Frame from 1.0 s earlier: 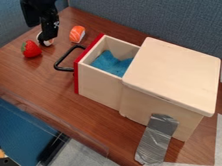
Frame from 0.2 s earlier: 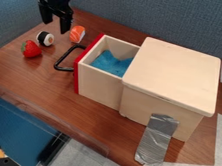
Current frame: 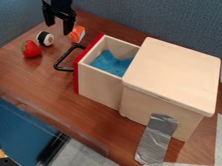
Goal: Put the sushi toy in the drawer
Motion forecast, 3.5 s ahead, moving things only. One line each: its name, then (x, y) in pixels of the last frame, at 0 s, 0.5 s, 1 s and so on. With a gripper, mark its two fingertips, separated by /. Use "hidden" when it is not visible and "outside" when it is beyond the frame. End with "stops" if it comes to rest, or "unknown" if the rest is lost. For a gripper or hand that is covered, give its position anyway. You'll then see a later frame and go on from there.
orange salmon sushi toy: (77, 34) (78, 34) (78, 34) (71, 33) (69, 33) (65, 29) (62, 24) (60, 20)
black robot gripper: (50, 25)/(67, 34) (61, 27)/(78, 33) (65, 17)/(82, 23) (64, 31)/(80, 37) (64, 33)/(77, 38) (62, 29)/(75, 36) (61, 23)/(75, 32) (60, 18)/(75, 29)

